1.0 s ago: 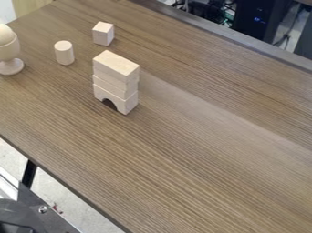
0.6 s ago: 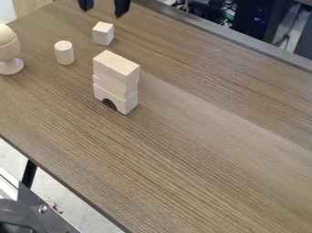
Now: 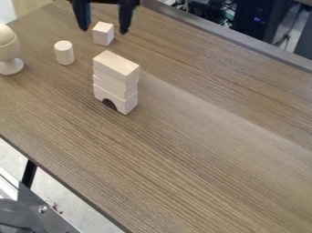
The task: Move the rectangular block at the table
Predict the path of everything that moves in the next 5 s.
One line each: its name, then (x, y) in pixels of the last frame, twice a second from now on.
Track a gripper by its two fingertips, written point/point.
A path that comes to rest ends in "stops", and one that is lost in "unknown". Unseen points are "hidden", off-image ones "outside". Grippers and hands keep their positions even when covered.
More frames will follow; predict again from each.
plain rectangular wooden block: (116, 66) (116, 66) (116, 66) (116, 66) (116, 66) (115, 65) (119, 51) (133, 25) (131, 31) (130, 46) (132, 56)
black robot gripper: (84, 30)/(123, 34) (97, 45)/(138, 48) (103, 53)/(143, 53) (102, 65)/(140, 59) (96, 76)/(131, 67) (99, 74)/(128, 66) (105, 59)/(133, 53) (120, 33)/(146, 25) (120, 40)/(139, 31) (120, 54)/(139, 45) (119, 63)/(143, 54)

